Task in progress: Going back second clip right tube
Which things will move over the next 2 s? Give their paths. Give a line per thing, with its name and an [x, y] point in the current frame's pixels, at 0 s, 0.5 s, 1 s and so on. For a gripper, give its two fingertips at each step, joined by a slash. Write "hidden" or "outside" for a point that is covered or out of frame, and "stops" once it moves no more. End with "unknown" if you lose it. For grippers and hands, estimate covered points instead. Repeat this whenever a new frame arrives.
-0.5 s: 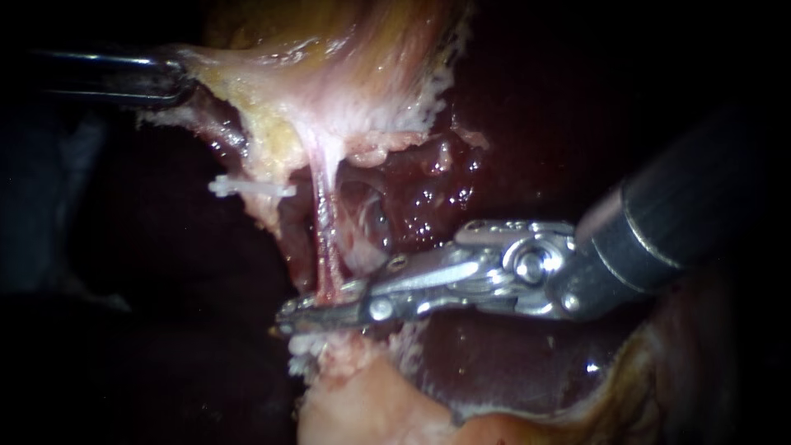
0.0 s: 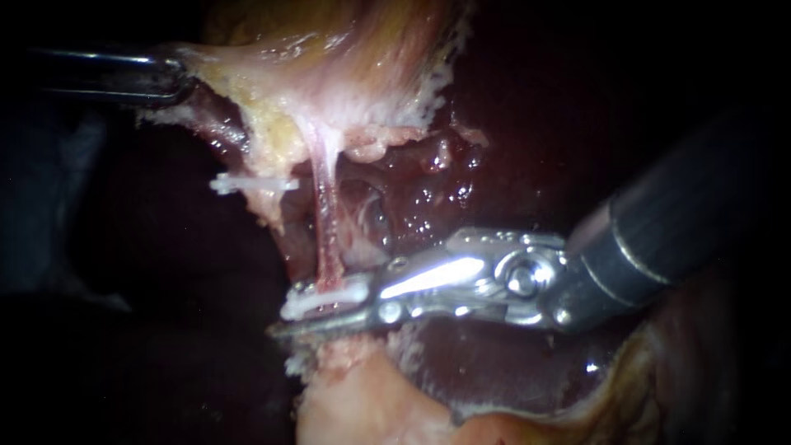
white surgical clip: [326, 298] [331, 284] [330, 284] [332, 284] [348, 285]
gallbladder: [324, 69] [324, 68] [324, 68] [325, 70] [344, 78]
left gripper: [198, 68]/[193, 91] [198, 68]/[193, 91] [198, 68]/[193, 91] [200, 70]/[195, 94] [236, 92]/[231, 114]
right gripper: [292, 293]/[271, 333] [351, 256]/[309, 326] [418, 226]/[414, 305] [456, 224]/[456, 303] [464, 218]/[464, 298]

